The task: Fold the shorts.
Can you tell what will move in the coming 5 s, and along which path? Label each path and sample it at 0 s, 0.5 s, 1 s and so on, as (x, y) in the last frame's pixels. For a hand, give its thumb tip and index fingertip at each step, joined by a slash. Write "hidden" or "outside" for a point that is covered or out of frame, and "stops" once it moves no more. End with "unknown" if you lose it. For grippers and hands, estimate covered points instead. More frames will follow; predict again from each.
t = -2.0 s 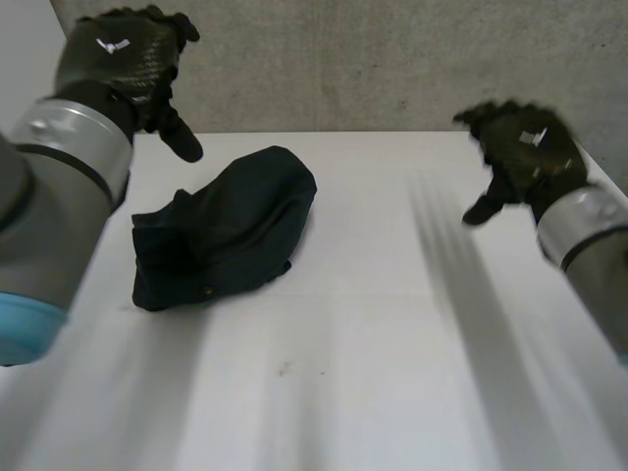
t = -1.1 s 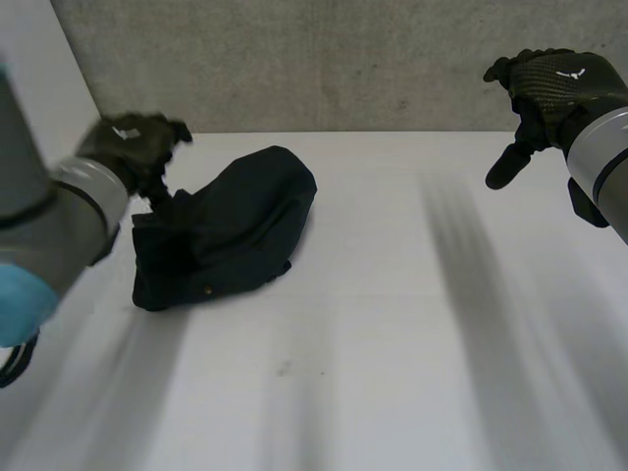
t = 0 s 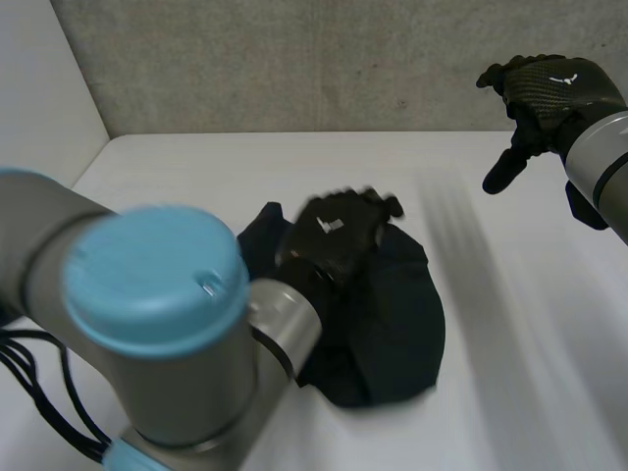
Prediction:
dark shorts: (339, 306) (333, 309) (297, 292) (253, 270) (268, 282) (268, 282) (289, 278) (309, 275) (324, 239) (316, 162) (312, 224)
left hand: (367, 294)/(398, 212) (233, 301)/(248, 225) (220, 247)/(229, 182) (237, 179)/(242, 126) (192, 200)/(198, 112) (212, 329)/(232, 251) (212, 282)/(229, 211) (212, 235)/(226, 170) (205, 156)/(213, 104) (200, 101)/(200, 74) (240, 287)/(246, 253)
right hand: (489, 188)/(481, 83) (446, 264)/(408, 186) (397, 298)/(363, 237) (345, 322)/(324, 275) (395, 296)/(363, 220) (387, 326)/(353, 257) (399, 267)/(368, 206) (410, 209)/(383, 154) (422, 133)/(400, 87) (425, 109)/(406, 70) (414, 263)/(392, 222)

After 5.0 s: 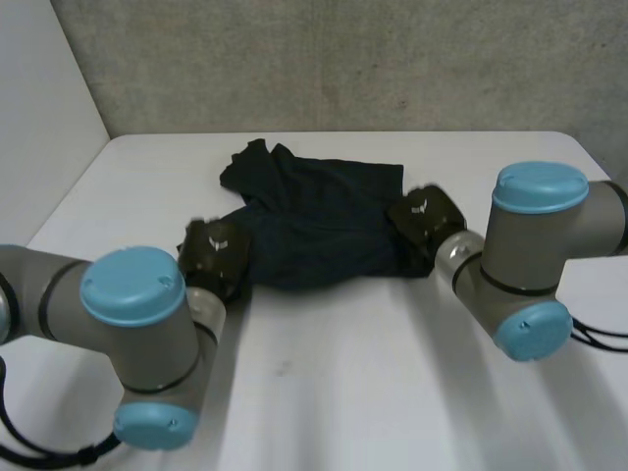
dark shorts: (312, 224) (309, 285) (304, 294) (304, 294) (304, 294) (308, 282) (314, 267) (330, 272) (343, 264) (331, 272) (329, 271)
left hand: (240, 287)/(246, 253) (197, 385)/(216, 329) (193, 397)/(220, 327) (206, 412)/(232, 348) (219, 426)/(245, 369) (209, 399)/(233, 344) (174, 322)/(200, 252) (207, 252)/(226, 192) (251, 206)/(262, 167) (247, 216)/(261, 173) (238, 216)/(255, 164)
right hand: (414, 263)/(392, 222) (438, 365)/(407, 324) (449, 349)/(425, 302) (448, 350)/(422, 304) (447, 351)/(420, 306) (449, 335)/(422, 288) (469, 274)/(438, 223) (464, 259)/(438, 219) (445, 245)/(424, 210) (435, 268)/(412, 222) (442, 259)/(410, 215)

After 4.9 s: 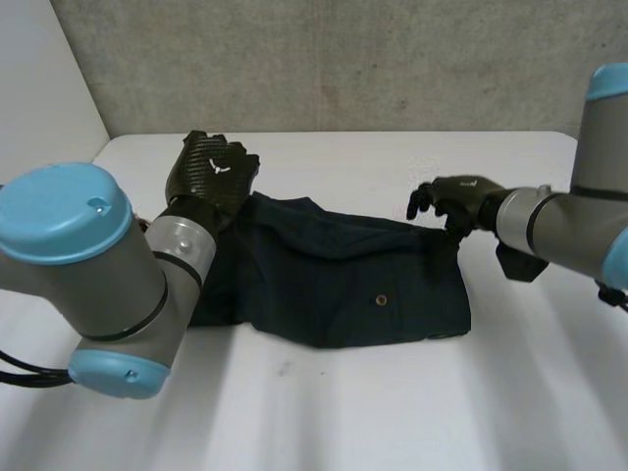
dark shorts: (329, 272) (332, 269) (334, 196) (314, 157) (332, 240) (316, 34) (329, 227) (348, 309) (368, 272) (367, 275) (374, 275)
left hand: (239, 216)/(255, 167) (234, 216)/(257, 153) (201, 157)/(225, 79) outside (210, 77)/(213, 25) outside (230, 294)/(246, 255) (208, 349)/(220, 299) (286, 191)/(297, 145) (287, 192)/(308, 115) (261, 252)/(285, 163)
right hand: (442, 257)/(410, 215) (442, 269)/(409, 215) (486, 132)/(464, 88) outside (439, 123)/(415, 79) outside (432, 294)/(405, 258) (462, 376)/(434, 343) (450, 245)/(432, 206) (479, 231)/(460, 160) (498, 286)/(481, 232)

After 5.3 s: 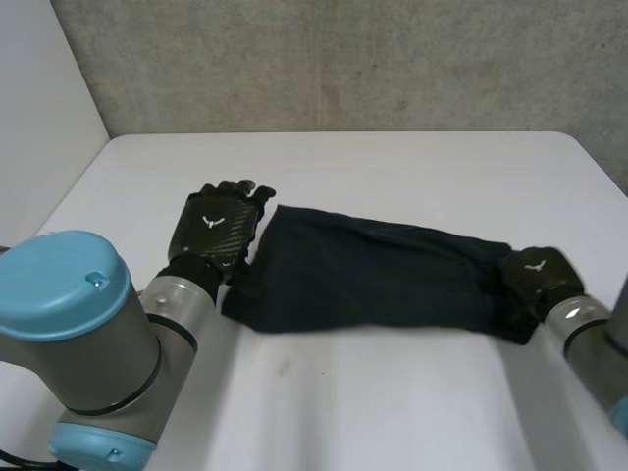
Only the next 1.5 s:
dark shorts: (378, 276) (383, 280) (400, 285) (417, 290)
left hand: (245, 287)/(271, 192) (243, 277)/(252, 175) (254, 280)/(264, 179) (265, 283)/(275, 183)
right hand: (510, 319)/(494, 276) (361, 280)/(337, 245) (451, 299)/(426, 256) (541, 318)/(516, 267)

